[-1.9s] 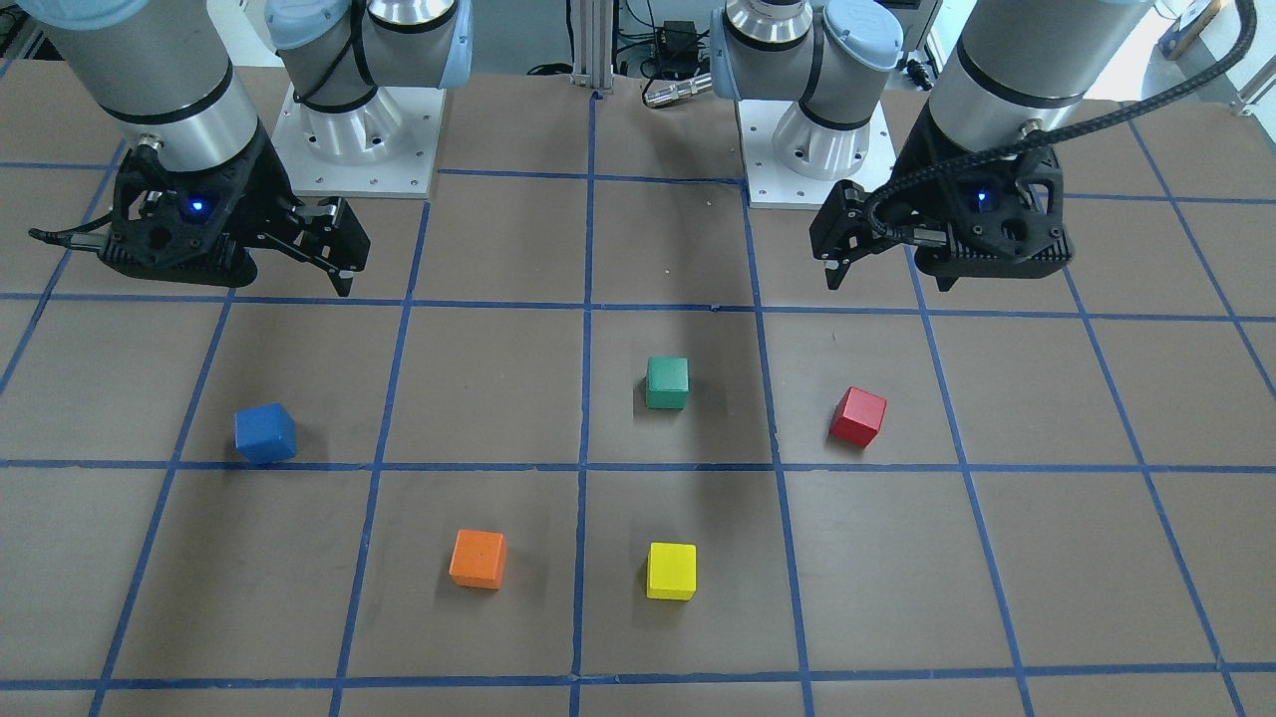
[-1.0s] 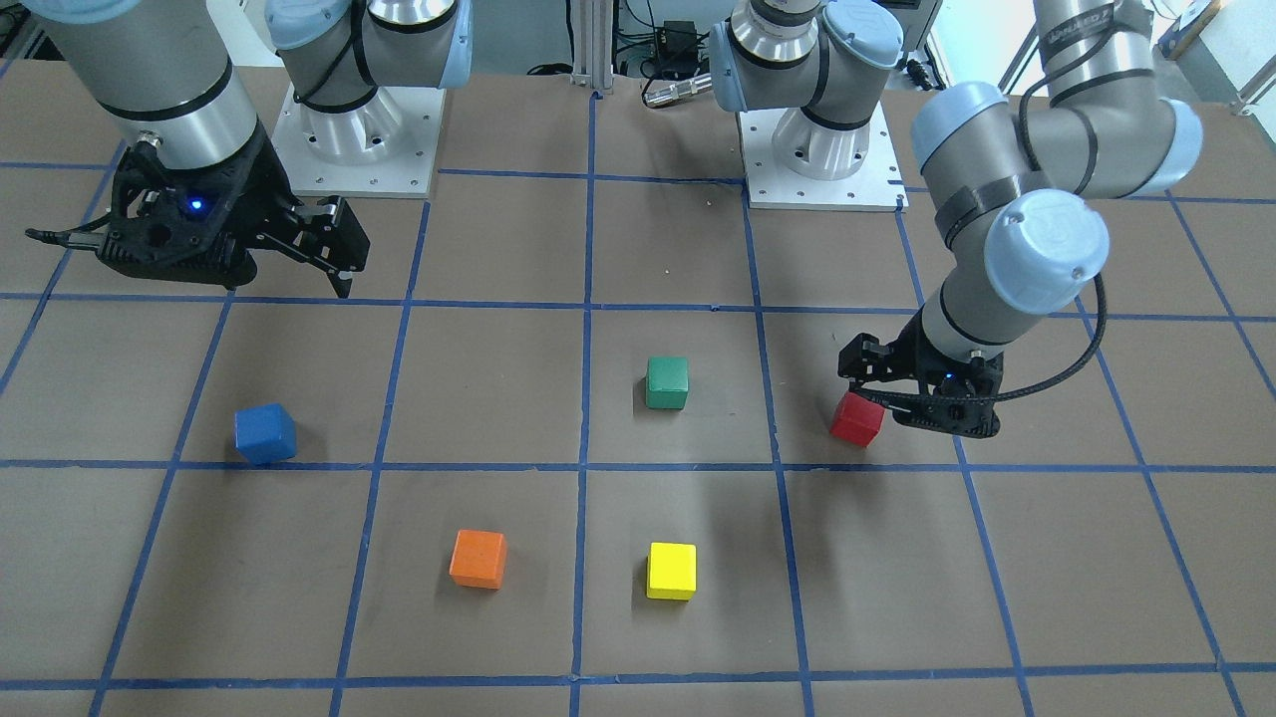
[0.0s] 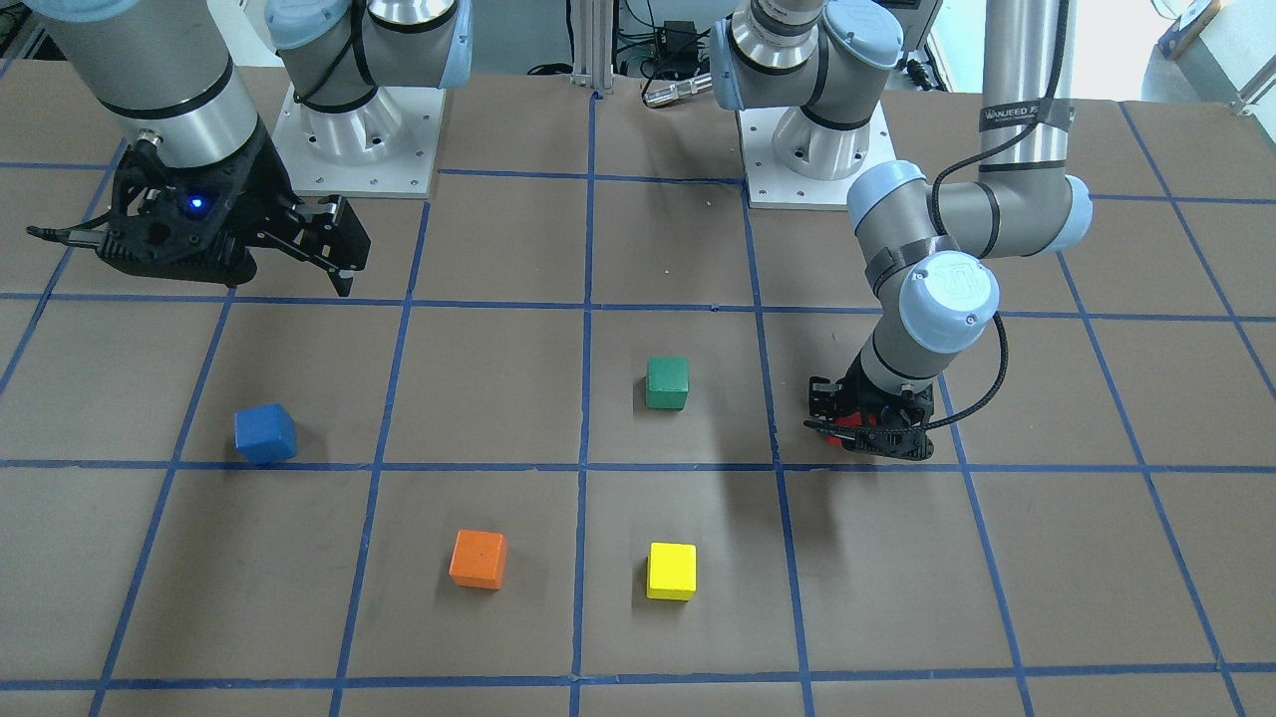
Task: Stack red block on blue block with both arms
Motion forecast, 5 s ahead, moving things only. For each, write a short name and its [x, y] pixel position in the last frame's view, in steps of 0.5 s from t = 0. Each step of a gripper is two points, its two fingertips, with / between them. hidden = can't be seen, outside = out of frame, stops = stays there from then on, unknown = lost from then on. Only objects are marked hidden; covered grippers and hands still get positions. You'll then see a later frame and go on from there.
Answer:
red block: [857, 416] [737, 418] [669, 426] [633, 438] [596, 449] [582, 454] stops
robot's left gripper: [864, 426]/[825, 421] [768, 436]/[725, 434] [649, 436]/[606, 438] [612, 447]/[569, 449] [670, 445]/[594, 450] [846, 387]/[752, 381] [903, 290]/[805, 284] [896, 281]/[801, 275] stops
robot's right gripper: [344, 289]/[242, 280] [343, 288]/[241, 280] [343, 288]/[242, 280] [344, 288]/[243, 280] [346, 292]/[246, 284] [358, 314]/[261, 308] [406, 369]/[310, 369] [518, 411]/[431, 423] [569, 423]/[489, 439] [595, 441]/[522, 460] [606, 453]/[535, 472]

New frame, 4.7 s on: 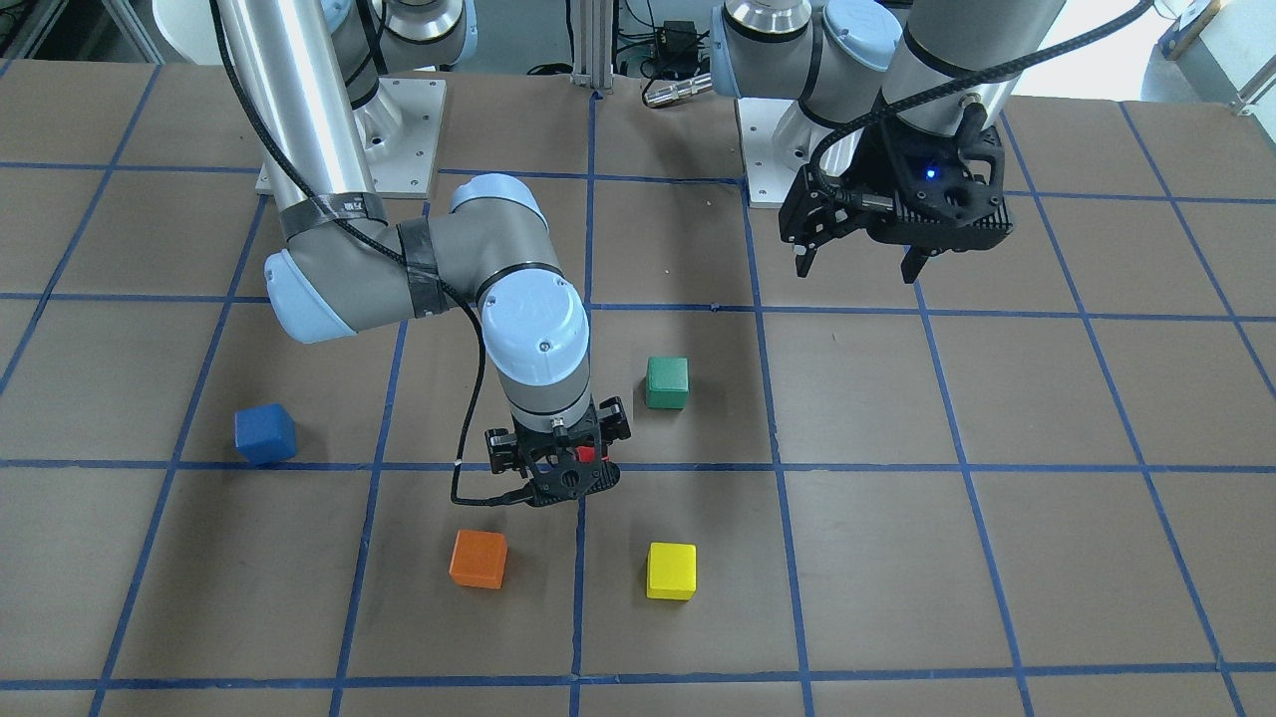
red block: [582, 454] [582, 454] [582, 454] [582, 454] [567, 450] [471, 422] [396, 414] [326, 412] [257, 409] [240, 413] [239, 419]
robot's right gripper: [599, 449]/[526, 467] [609, 449]/[538, 468] [616, 436]/[547, 456] [610, 430]/[545, 448] [598, 432]/[557, 444] [519, 401]/[472, 409] [345, 368]/[296, 371] [277, 365]/[229, 372] [270, 386]/[222, 398] [275, 396]/[228, 408] [272, 403]/[225, 415]

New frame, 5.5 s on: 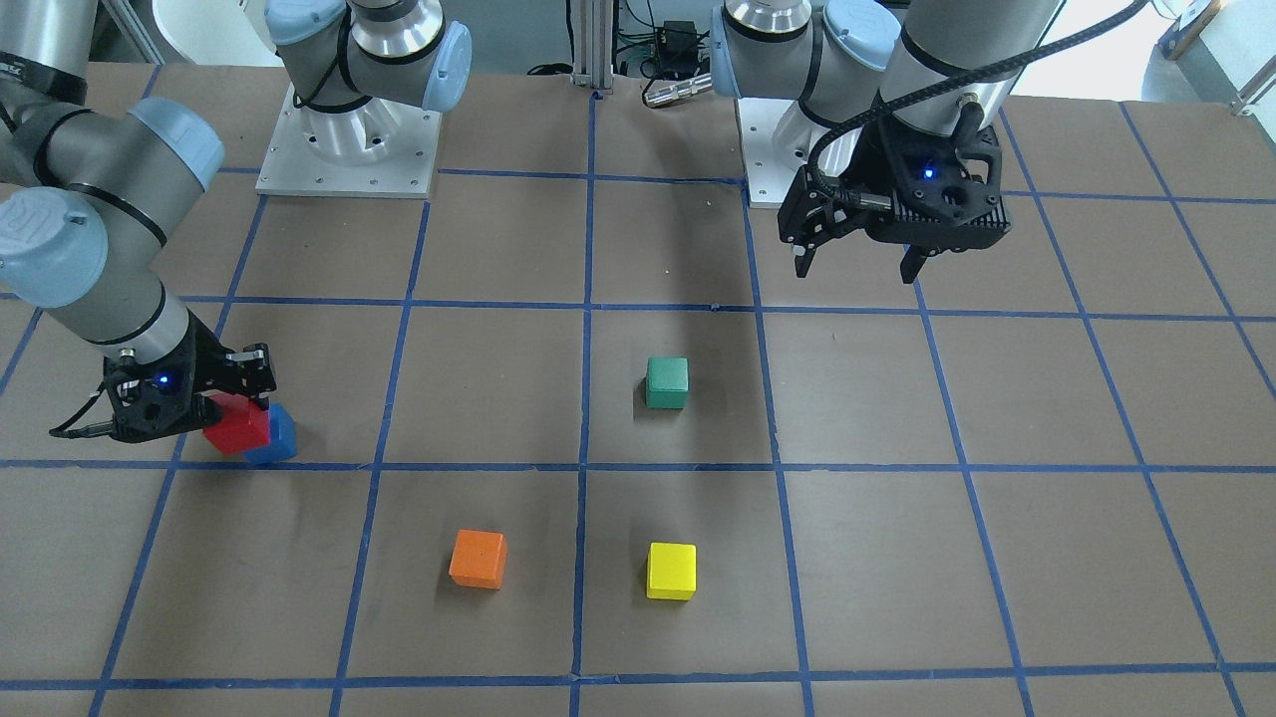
robot's right gripper: [264, 404]/[217, 415] [267, 405]/[220, 416] [270, 405]/[222, 417] [277, 396]/[199, 414] [251, 379]/[165, 393] [212, 318]/[113, 326] [310, 310]/[209, 314] [334, 287]/[233, 287] [340, 270]/[244, 262] stops

